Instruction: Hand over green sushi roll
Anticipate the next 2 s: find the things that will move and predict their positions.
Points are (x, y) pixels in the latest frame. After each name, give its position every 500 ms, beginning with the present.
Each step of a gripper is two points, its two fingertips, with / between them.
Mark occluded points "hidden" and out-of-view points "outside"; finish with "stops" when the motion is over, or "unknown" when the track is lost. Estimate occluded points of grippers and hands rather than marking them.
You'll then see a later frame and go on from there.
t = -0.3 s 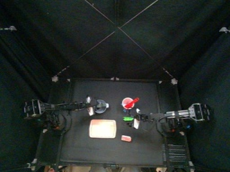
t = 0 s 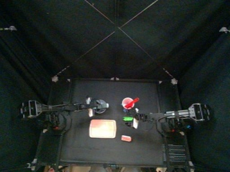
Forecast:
green sushi roll: (103, 106) (108, 111) (113, 114) (117, 114) (118, 114)
left gripper: (103, 108)/(103, 104) (107, 114)/(107, 109) (112, 117)/(112, 112) (115, 117)/(115, 112) (116, 117)/(116, 112)
right gripper: (123, 122)/(125, 112) (121, 120)/(122, 110) (119, 120)/(120, 110) (117, 120)/(118, 110) (117, 120)/(117, 111)

